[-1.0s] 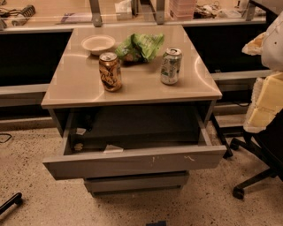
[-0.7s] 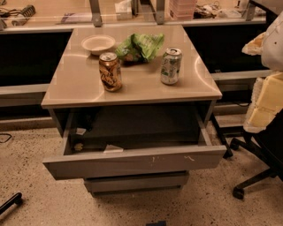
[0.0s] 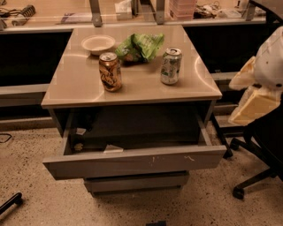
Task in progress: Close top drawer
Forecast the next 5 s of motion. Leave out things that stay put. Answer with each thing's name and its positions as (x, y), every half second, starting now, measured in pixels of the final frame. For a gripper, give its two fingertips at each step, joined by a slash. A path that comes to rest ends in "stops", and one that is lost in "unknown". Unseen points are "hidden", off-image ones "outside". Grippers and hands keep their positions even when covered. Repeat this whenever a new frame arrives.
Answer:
gray drawer: (134, 141) (134, 141) (134, 141) (134, 141) (134, 141) (134, 141) (134, 139) (134, 136) (134, 133) (133, 127) (133, 121)
white gripper with yellow fingers: (230, 86)/(231, 121) (212, 114)/(213, 138) (194, 143)/(195, 154) (180, 164)/(182, 167) (176, 170)/(177, 174) (174, 170)/(176, 173) (171, 166)/(172, 169) (169, 159)/(170, 163) (169, 153)/(169, 157) (166, 143)/(167, 147) (164, 131)/(164, 135)

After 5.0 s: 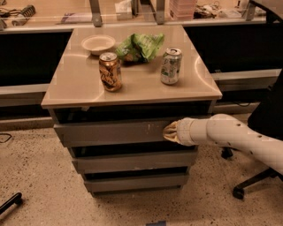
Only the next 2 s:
white gripper with yellow fingers: (164, 131)/(164, 135) (162, 132)/(163, 136) (159, 136)/(159, 140) (159, 143)/(160, 147) (161, 149)/(162, 153)

